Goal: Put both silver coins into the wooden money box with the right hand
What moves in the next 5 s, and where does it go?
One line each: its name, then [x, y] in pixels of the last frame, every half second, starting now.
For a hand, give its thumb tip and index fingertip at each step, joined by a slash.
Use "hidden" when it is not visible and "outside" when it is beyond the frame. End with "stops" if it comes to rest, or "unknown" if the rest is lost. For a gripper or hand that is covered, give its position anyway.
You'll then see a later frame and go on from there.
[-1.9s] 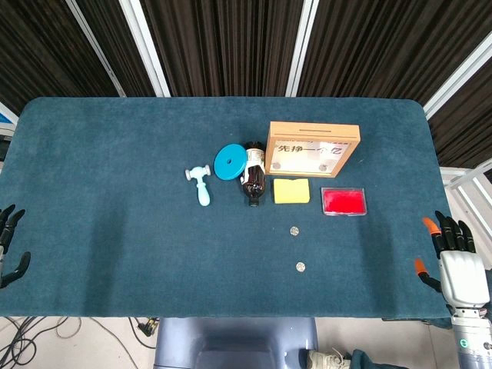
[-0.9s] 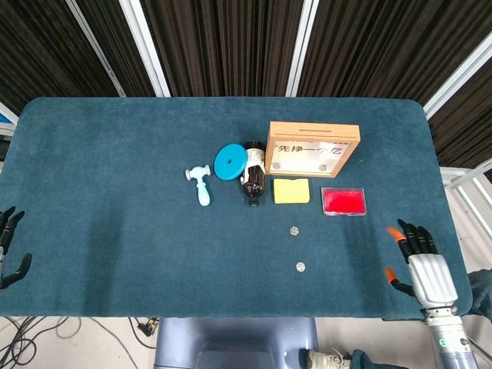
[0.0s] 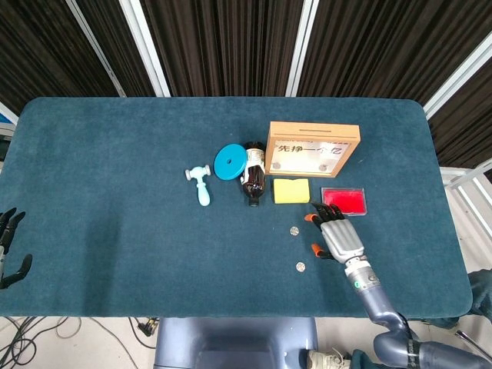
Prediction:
right robot hand: [314, 245]/[306, 218] [304, 245]/[297, 224] [298, 245]/[291, 228] [296, 245]/[289, 228] [296, 244]/[290, 227] [298, 244]/[291, 227] [298, 244]/[291, 228] [297, 241]/[292, 228] [295, 238]/[293, 229] [297, 234]/[294, 228] [298, 230]/[296, 224]

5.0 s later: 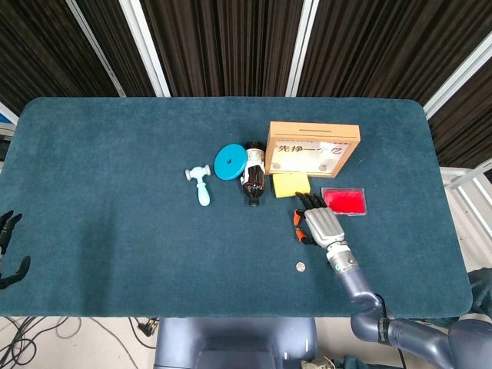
silver coin: [298, 228] [298, 228] [299, 226] [311, 211] [336, 173] [339, 135] [337, 113] [331, 113] [326, 119] [324, 124] [324, 126]
left robot hand: [28, 258]/[22, 214] [28, 258]/[21, 215] [28, 258]/[21, 215] [28, 258]/[20, 215] [27, 258]/[19, 215] [23, 256]/[14, 215] stops
right robot hand: [298, 230]/[296, 224] [299, 230]/[297, 226] [300, 228]/[299, 224] [312, 213]/[310, 209] [337, 176]/[336, 171] [340, 138]/[339, 133] [336, 116]/[336, 111] [330, 116]/[330, 111] [325, 121]/[325, 116] [323, 127]/[323, 122] [323, 128]/[323, 124]

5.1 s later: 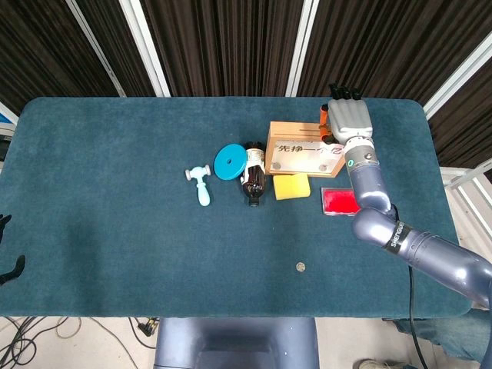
silver coin: [324, 126] [324, 127] [323, 127] [323, 128] [323, 128] [313, 151] [306, 167] stops
right robot hand: [323, 128]/[323, 124] [323, 129]/[323, 125] [323, 129]/[323, 125] [323, 131]/[322, 126] [323, 130]/[323, 126] [323, 129]/[322, 126] [325, 128]/[322, 121] [345, 162]/[342, 141] [364, 229]/[359, 207] [351, 257]/[344, 234] [329, 267]/[321, 246]

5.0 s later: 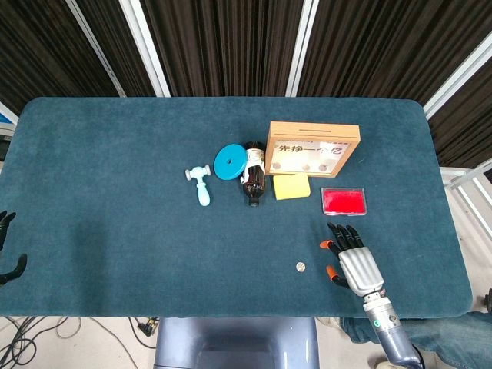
right robot hand: [329, 267]/[321, 246] [316, 274]/[308, 256] [309, 274]/[302, 261] [307, 276]/[300, 262] [306, 276]/[299, 264] [306, 276]/[300, 265] [307, 276]/[300, 265] [305, 274]/[300, 265] [304, 272]/[299, 264] stops

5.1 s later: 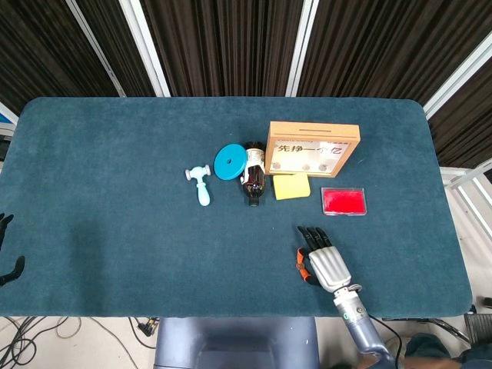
silver coin: [301, 266] [300, 263] [299, 262] [299, 262] [299, 261] [300, 255] [314, 221] [334, 160] [334, 127] [334, 124] [329, 124]
left robot hand: [22, 257]/[13, 215] [22, 257]/[13, 216] [22, 258]/[13, 216] [22, 258]/[13, 216] [22, 258]/[13, 216] [21, 258]/[12, 217] [21, 258]/[11, 217] [19, 258]/[8, 217] [17, 259]/[5, 219] stops
right robot hand: [301, 269]/[299, 263] [300, 266]/[298, 259] [300, 265]/[298, 259] [299, 263]/[298, 259] [299, 262]/[298, 258] [300, 256]/[299, 252] [314, 224]/[314, 219] [334, 163]/[334, 158] [334, 130]/[334, 125] [334, 127]/[334, 122] [328, 127]/[328, 122]

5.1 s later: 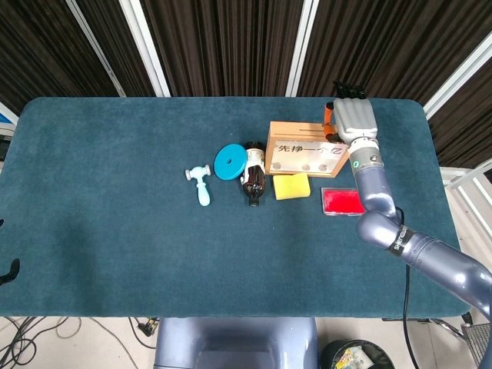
silver coin: [327, 125] [325, 126] [324, 127] [323, 127] [321, 127] [320, 127] [319, 128] [319, 128] [313, 147] [300, 162] [290, 166]
right robot hand: [327, 127]/[327, 122] [325, 128]/[325, 123] [323, 129]/[323, 124] [322, 129]/[322, 125] [321, 129]/[321, 125] [320, 130]/[320, 125] [319, 130]/[319, 125] [319, 131]/[319, 126] [318, 132]/[317, 126] [322, 128]/[318, 115] [325, 124]/[321, 104]

